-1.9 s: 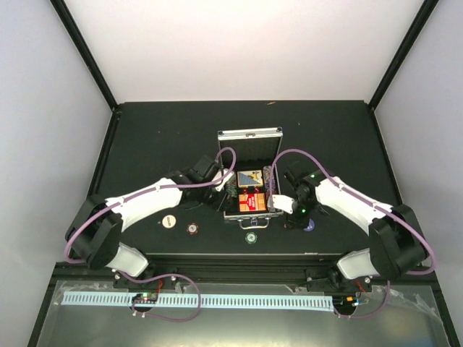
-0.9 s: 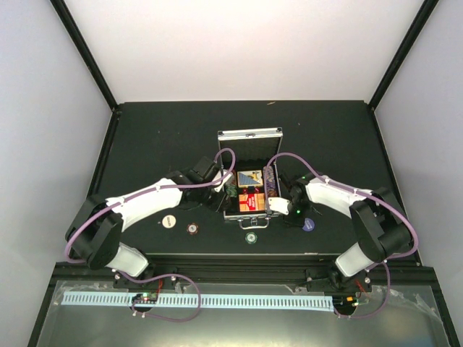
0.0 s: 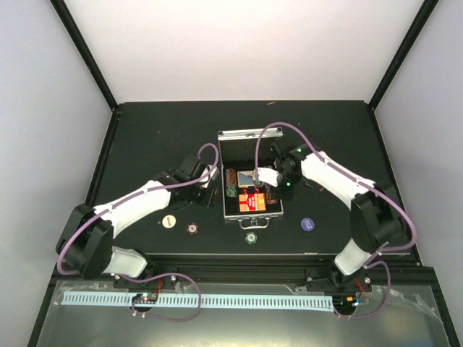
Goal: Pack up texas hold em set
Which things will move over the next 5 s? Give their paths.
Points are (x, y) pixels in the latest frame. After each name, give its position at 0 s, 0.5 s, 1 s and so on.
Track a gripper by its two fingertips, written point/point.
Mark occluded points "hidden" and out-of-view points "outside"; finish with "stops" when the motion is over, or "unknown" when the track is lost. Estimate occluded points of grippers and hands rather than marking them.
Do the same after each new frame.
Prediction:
left gripper: (208, 207)/(218, 198) (201, 205)/(211, 195) (200, 205)/(210, 195) (200, 203)/(208, 194) (201, 203)/(209, 194) (200, 203)/(209, 194) (196, 207)/(204, 198) (179, 216)/(191, 210) (160, 222)/(179, 216) stops
right gripper: (272, 194)/(275, 189) (259, 183)/(263, 177) (258, 182)/(261, 176) (255, 188)/(258, 182) (250, 189)/(253, 184) (249, 190)/(253, 183) (257, 197)/(261, 188) (266, 205)/(269, 194) (268, 207)/(272, 197) stops

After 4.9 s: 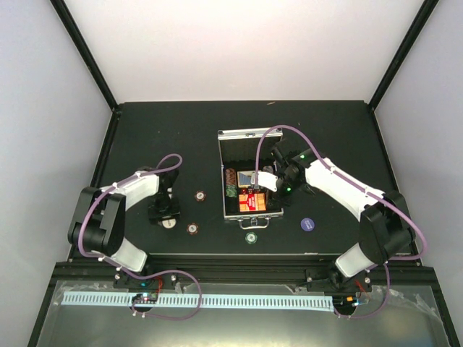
white dealer button: (169, 221) (169, 221) (196, 207) (233, 185) (248, 179) stops
left gripper: (161, 223)/(177, 218) (161, 223)/(176, 218) (191, 209)/(203, 205) (228, 190)/(236, 184) (242, 182)/(251, 176) (245, 181)/(255, 175) (234, 196)/(244, 188) (226, 204)/(236, 195) (222, 206)/(233, 198) stops
right gripper: (268, 207)/(272, 197) (268, 207)/(272, 197) (271, 208)/(275, 197) (279, 205)/(282, 194) (281, 204)/(284, 193) (288, 200)/(292, 190) (312, 188)/(319, 180) (324, 190)/(331, 181) (325, 192)/(330, 182) stops

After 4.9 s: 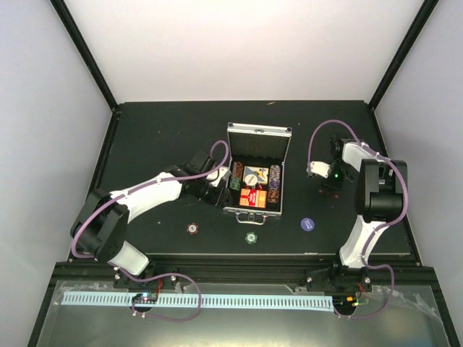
triangular all-in marker: (329, 189) (321, 186) (282, 194) (265, 194) (255, 195) stops
blue blind button: (307, 225) (307, 225) (307, 225) (307, 225) (307, 225) (307, 225) (307, 225) hidden hidden hidden (284, 184)
left gripper: (221, 207)/(232, 198) (216, 208)/(227, 200) (202, 207)/(211, 198) stops
right gripper: (326, 191)/(329, 184) (317, 188)/(321, 181) (279, 197)/(283, 190) (262, 197)/(265, 190) (251, 198)/(254, 190) (257, 201)/(260, 191) (283, 214)/(287, 203) (304, 228)/(306, 217) (305, 230)/(307, 219) (305, 228)/(307, 219) (291, 200)/(293, 191)

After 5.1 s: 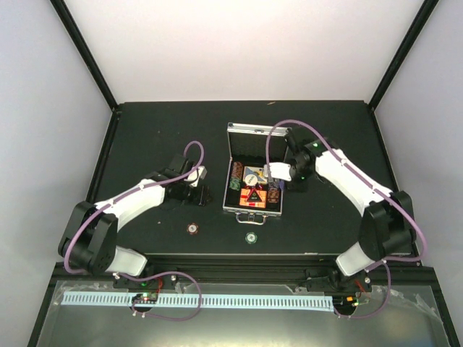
blue blind button: (284, 184) (262, 193) (256, 195) stops
left gripper: (202, 206)/(211, 197) (200, 204)/(209, 196) (198, 204)/(208, 195) (196, 202)/(205, 194) (193, 198)/(205, 193) stops
right gripper: (285, 190)/(287, 181) (262, 198)/(264, 188) (254, 200)/(257, 190) (255, 195)/(259, 184) (262, 198)/(266, 187) (269, 206)/(272, 195) (269, 206)/(273, 195) (269, 206)/(273, 195) (268, 204)/(272, 193) (267, 201)/(271, 190) (267, 200)/(271, 189)

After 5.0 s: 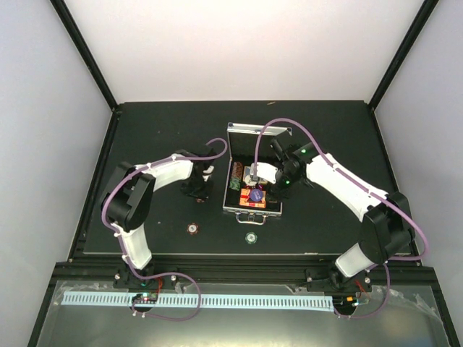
red-black poker chip: (200, 197) hidden hidden hidden hidden hidden hidden (272, 200) stops
left gripper: (195, 195)/(207, 198) (201, 199)/(205, 195) (224, 201)/(228, 197) (236, 193)/(239, 189) (235, 193)/(239, 189) (233, 196)/(240, 188) (224, 206)/(237, 192) (214, 217)/(225, 203) (209, 222)/(219, 207) (208, 222)/(218, 207) (200, 228)/(211, 216)
right gripper: (267, 200)/(271, 189) (263, 172)/(260, 165) (247, 178)/(244, 171) (242, 181)/(239, 174) (242, 183)/(238, 177) (241, 184)/(238, 178) (246, 186)/(245, 182) (264, 196)/(264, 190) (273, 200)/(274, 194) stops

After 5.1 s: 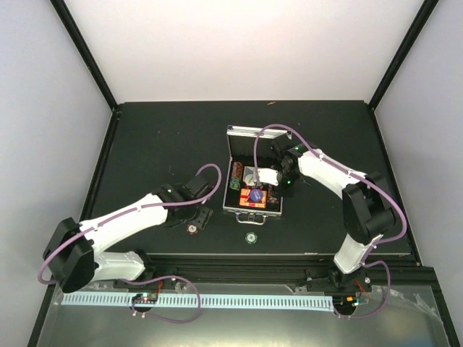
red-black poker chip: (192, 228) (192, 228) (192, 228) (192, 228) (193, 229) hidden hidden hidden hidden hidden (245, 187)
left gripper: (198, 229)/(209, 218) (188, 229)/(203, 229) (186, 228)/(201, 232) (186, 228)/(201, 232) (190, 227)/(202, 230) (212, 217)/(216, 213) (226, 210)/(230, 205) (230, 210)/(236, 202) (231, 205)/(242, 194) (228, 208)/(241, 195) (216, 220)/(228, 206)
right gripper: (274, 198)/(275, 190) (275, 199)/(276, 191) (275, 199)/(276, 191) (274, 198)/(275, 189) (272, 193)/(272, 185) (262, 186)/(256, 183) (251, 190)/(246, 186) (248, 191)/(243, 186) (248, 190)/(244, 185) stops

